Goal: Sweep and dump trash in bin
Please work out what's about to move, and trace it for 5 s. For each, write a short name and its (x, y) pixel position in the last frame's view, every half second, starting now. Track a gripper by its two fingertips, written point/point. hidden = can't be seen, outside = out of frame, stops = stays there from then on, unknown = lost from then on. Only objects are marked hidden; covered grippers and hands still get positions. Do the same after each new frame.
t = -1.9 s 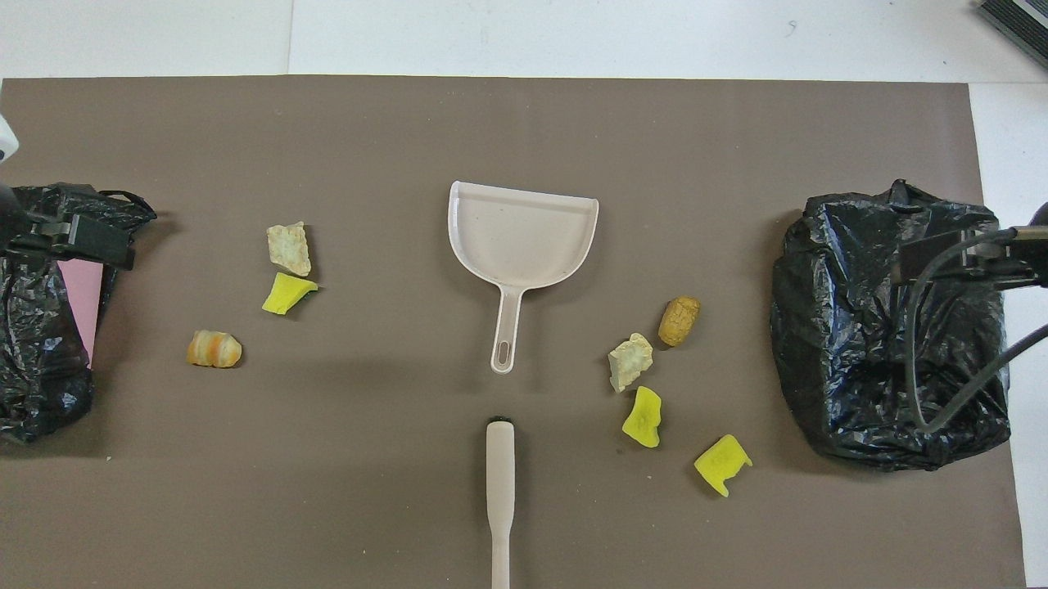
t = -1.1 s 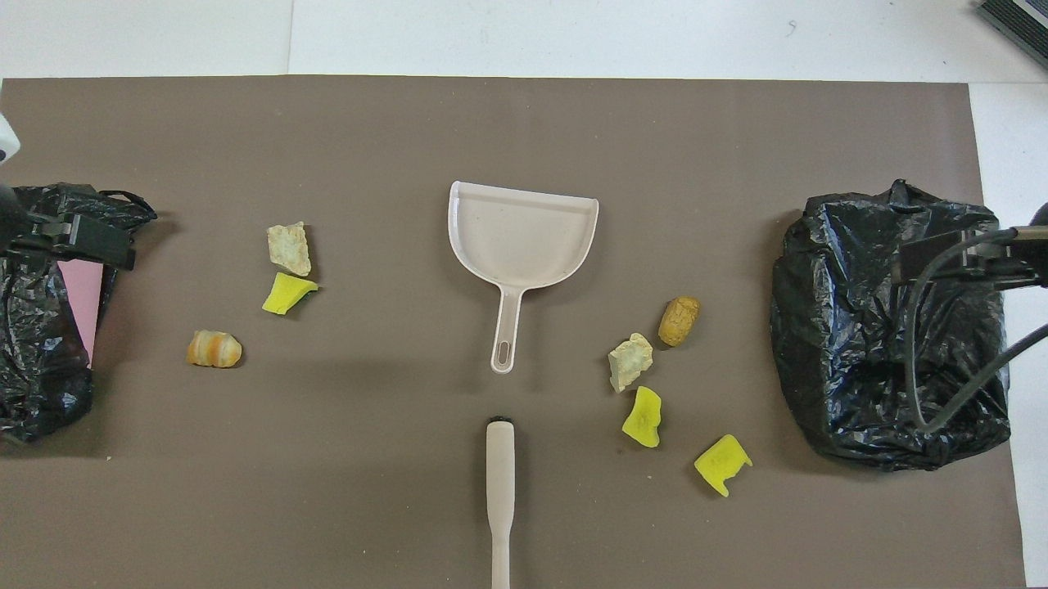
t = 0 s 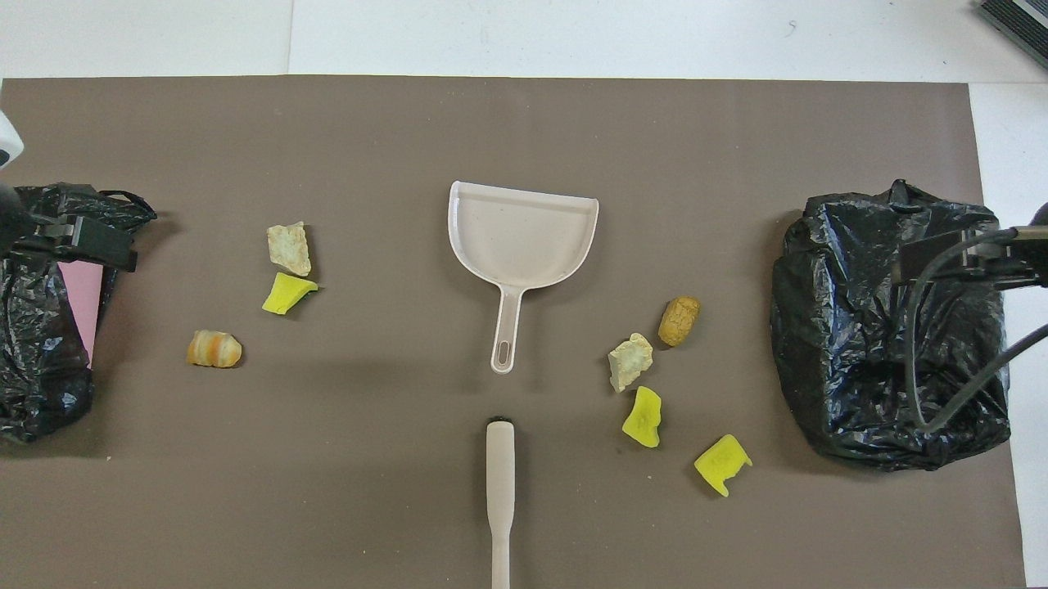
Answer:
beige hand brush: (499, 507) (499, 507) (499, 507) (499, 507) (499, 507) (499, 507) (499, 507) (483, 497) (399, 460) (313, 401) (213, 362)
robot's left gripper: (127, 260)/(40, 257) (136, 264)/(51, 260) (240, 294)/(164, 281) (365, 386)/(302, 363) (461, 460)/(399, 437) (532, 546)/(471, 526) (525, 578)/(478, 564) (492, 553)/(475, 550) (417, 503)/(398, 505) (336, 436)/(317, 441) (232, 397)/(214, 405)
robot's right gripper: (995, 277)/(899, 273) (995, 277)/(899, 273) (995, 277)/(899, 273) (1001, 275)/(905, 270) (873, 245)/(785, 236) (677, 244)/(605, 231) (580, 270)/(515, 258) (539, 306)/(479, 298) (539, 322)/(481, 314) (528, 328)/(489, 323) (517, 325)/(496, 324)

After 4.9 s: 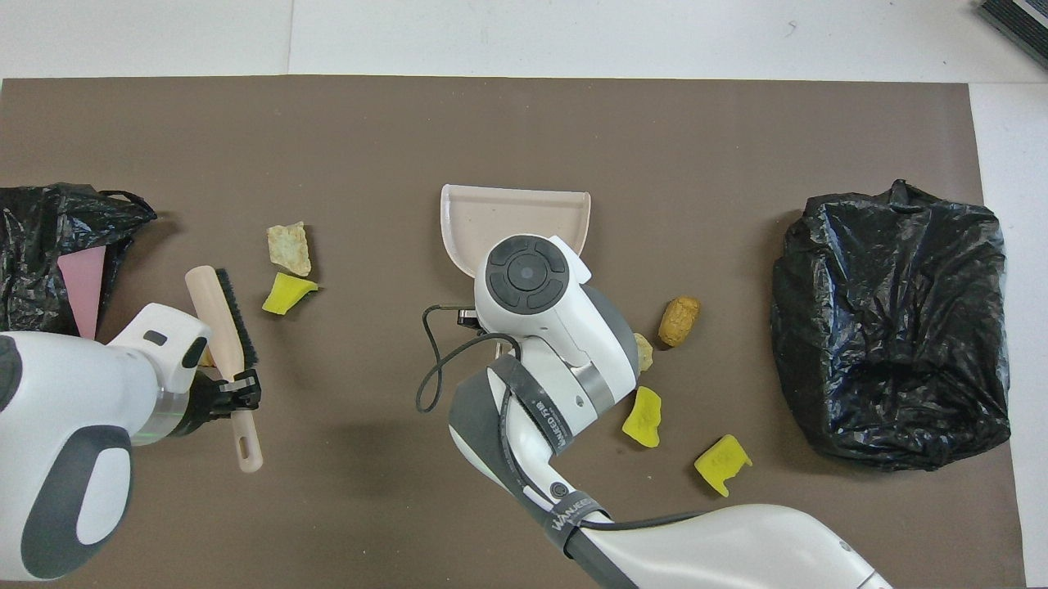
beige dustpan: (514, 250) (488, 218) (495, 211) (504, 234) (514, 257) (519, 269) (518, 279) (514, 286) stops
beige hand brush: (226, 360) (147, 373) (200, 363) (290, 359) (292, 321) (267, 309) (271, 313) (327, 330) (419, 330) (453, 308) (414, 364)
orange striped bread roll: (213, 349) (213, 349) (230, 346) (321, 340) (355, 336) (359, 335) (359, 335) (372, 338) hidden (413, 355) (414, 355)
pale bread chunk: (288, 249) (288, 249) (288, 249) (296, 246) (298, 245) (298, 245) (313, 250) (359, 260) (444, 265) (506, 274) (519, 276)
yellow sponge piece: (288, 293) (288, 293) (288, 293) (339, 291) (362, 289) (365, 288) (369, 290) (385, 295) (458, 302) (503, 314) (511, 317)
robot's left gripper: (249, 399)/(231, 406) (165, 412)/(147, 419) (211, 404)/(194, 408) (302, 398)/(285, 399) (312, 365)/(295, 367) (239, 346)/(222, 347) (284, 351)/(268, 352) (345, 366)/(328, 370) (424, 368)/(408, 370) (485, 348)/(468, 350) (430, 383)/(413, 390)
robot's right gripper: (517, 326)/(497, 325) (525, 303)/(505, 308) (564, 274)/(549, 286) (593, 257)/(586, 276) (606, 260)/(604, 280) (611, 260)/(611, 281) (604, 269)/(604, 289) stops

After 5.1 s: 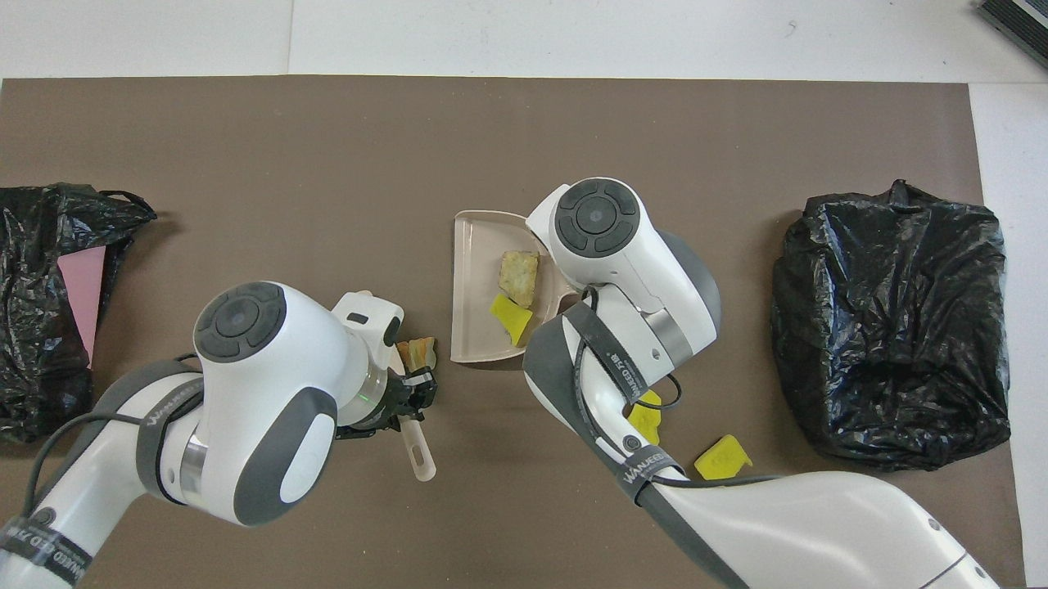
beige dustpan: (514, 286) (514, 286) (514, 286) (514, 283) (515, 280) (518, 276) (521, 273) (544, 257) (606, 214) (749, 204) (902, 273)
beige hand brush: (398, 388) (398, 410) (447, 368) (456, 360) (461, 431) (468, 482) (475, 489) stops
orange striped bread roll: (414, 355) (414, 355) (475, 323) (487, 314) (489, 311) (491, 307) (495, 303) (516, 288) (572, 249) (695, 238) (835, 299)
pale bread chunk: (519, 276) (519, 276) (519, 276) (521, 273) (522, 270) (524, 267) (528, 262) (552, 247) (620, 210) (761, 203) (915, 277)
yellow sponge piece: (511, 317) (511, 317) (511, 317) (519, 314) (519, 311) (521, 307) (525, 303) (547, 289) (608, 254) (736, 249) (877, 314)
robot's left gripper: (419, 407)/(403, 415) (425, 442)/(409, 450) (475, 399)/(459, 405) (482, 394)/(466, 399) (453, 457)/(435, 460) (490, 533)/(472, 537) (494, 500)/(450, 511) (437, 393)/(375, 406) (331, 308)/(267, 314) (219, 274)/(144, 274) (179, 274)/(96, 272)
robot's right gripper: (600, 273)/(599, 293) (599, 273)/(599, 293) (600, 273)/(600, 293) (600, 271)/(600, 290) (599, 268)/(599, 288) (603, 265)/(602, 284) (609, 261)/(608, 281) (614, 254)/(613, 274) (704, 223)/(700, 244) (862, 234)/(853, 257) (1038, 338)/(1023, 357)

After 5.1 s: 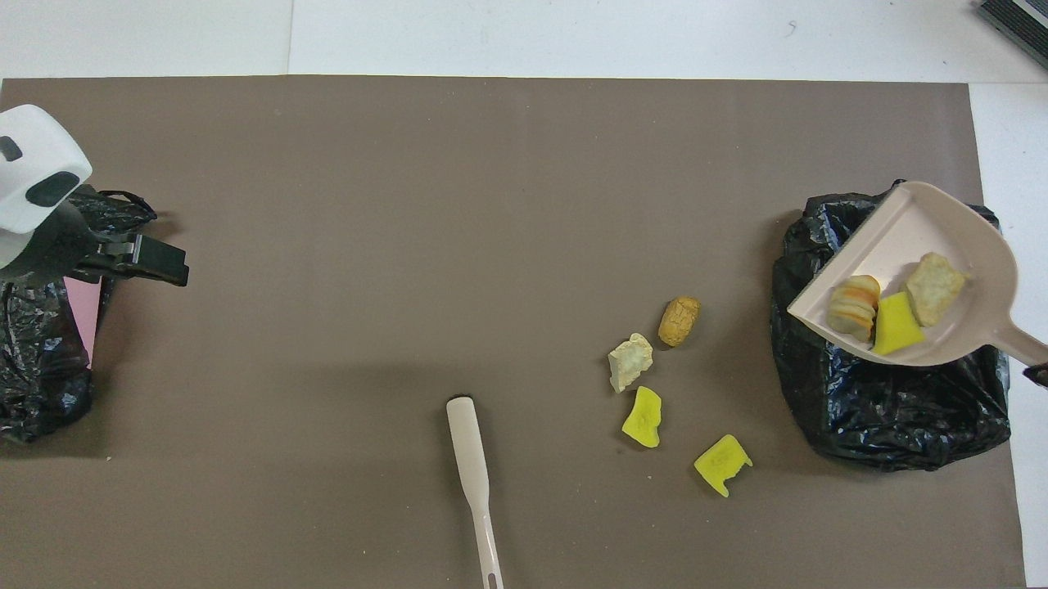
beige dustpan: (922, 283) (947, 367) (960, 414) (966, 424) (971, 430) (974, 452) (980, 450) (976, 434) (976, 414) (957, 342) (877, 251)
orange striped bread roll: (853, 308) (870, 366) (885, 403) (885, 395) (864, 341) (858, 329) stops
pale bread chunk: (935, 288) (952, 366) (966, 404) (955, 387) (954, 375) (893, 390) stops
yellow sponge piece: (896, 324) (904, 388) (923, 428) (935, 424) (940, 411) (935, 421) (956, 416) (921, 388) (917, 388) (917, 404) (917, 404)
robot's right gripper: outside/(1036, 375) (1046, 469)/(1022, 478) outside/(1042, 523) outside outside outside outside outside outside outside (944, 328)/(914, 327)

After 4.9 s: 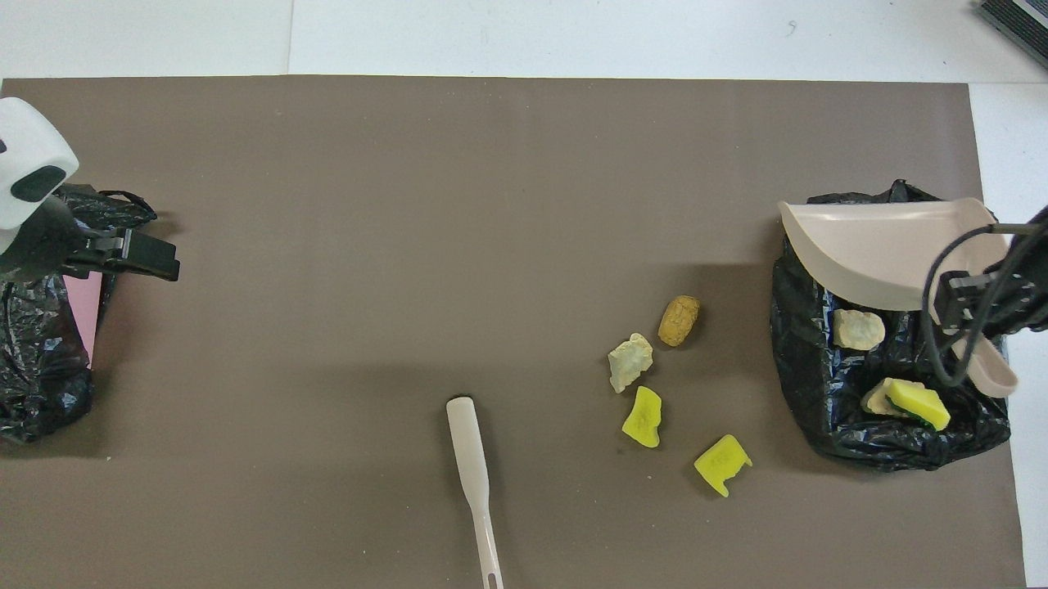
beige dustpan: (897, 262) (771, 197) (634, 206) (497, 216) (460, 238) stops
robot's left gripper: (171, 269)/(86, 267) (171, 269)/(86, 267) (171, 269)/(86, 267) (171, 269)/(86, 267) (171, 269)/(86, 267) (171, 269)/(86, 267) (171, 269)/(86, 267) (171, 269)/(87, 268) (234, 269)/(151, 264) (370, 266)/(297, 264) (458, 289)/(394, 288)
robot's right gripper: (969, 341)/(940, 340) (796, 279)/(770, 275) (602, 261)/(580, 253) (490, 288)/(469, 284) (465, 307)/(444, 306) (463, 312)/(443, 311) (469, 313)/(433, 313) (480, 333)/(425, 335) (521, 464)/(460, 473) (522, 548)/(466, 564) (510, 562)/(463, 578)

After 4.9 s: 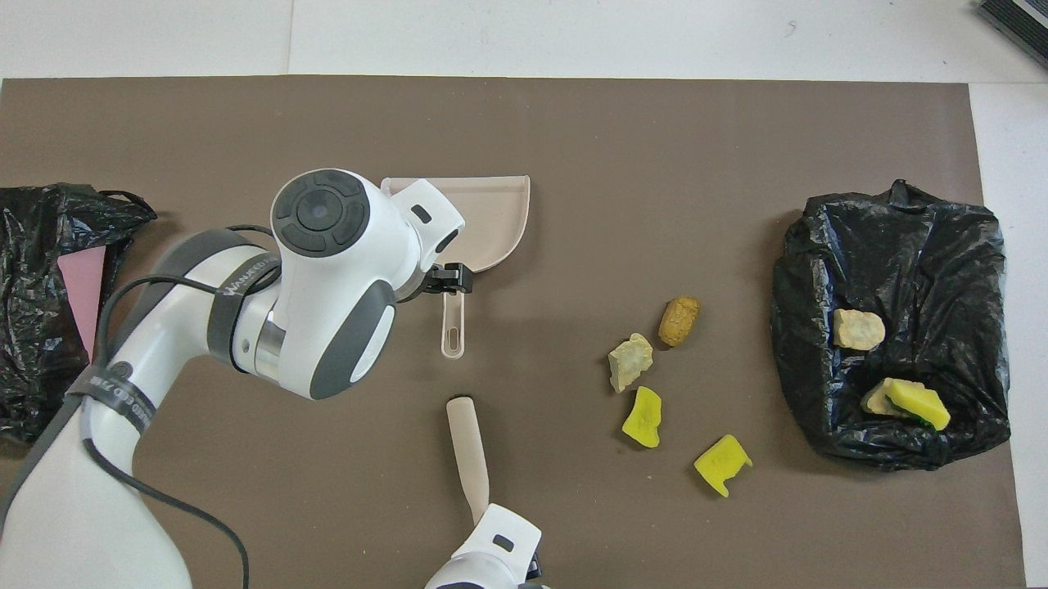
beige dustpan: (455, 240) (455, 240) (465, 232) (437, 198) (403, 227) (385, 274) (429, 329) (465, 345) (481, 348) (487, 345) (488, 339)
beige hand brush: (475, 489) (468, 491) (473, 484) (560, 472) (654, 477) (724, 490) (714, 504) (679, 459) (621, 411) (554, 420) (572, 389)
pale ridged pastry piece: (629, 360) (629, 360) (629, 360) (629, 360) (629, 360) (629, 360) (629, 360) (628, 357) (586, 332) (552, 305) (554, 313)
yellow sponge piece: (642, 417) (642, 417) (642, 417) (642, 417) (642, 417) (642, 417) (642, 417) (631, 411) (581, 389) (502, 383) (480, 378)
yellow sponge piece: (722, 463) (722, 463) (722, 463) (722, 463) (722, 463) (722, 463) (718, 460) (676, 417) (615, 370) (535, 364) (512, 356)
robot's left gripper: (450, 285)/(386, 283) (479, 311)/(418, 307) (465, 316)/(444, 314) (423, 286)/(402, 280) (306, 284)/(288, 269) (274, 318)/(269, 296) (321, 349)/(321, 327) (364, 362)/(364, 341) (385, 370)/(384, 348) (389, 365)/(388, 344) (393, 359)/(391, 338)
robot's right gripper: (511, 562)/(462, 578) (497, 565)/(478, 571) (498, 563)/(479, 567) (569, 562)/(548, 563) (659, 573)/(638, 565) (696, 563)/(678, 549) (674, 574)/(658, 559) (655, 536)/(638, 525) (607, 483)/(589, 475) (548, 488)/(529, 485) (565, 470)/(544, 471)

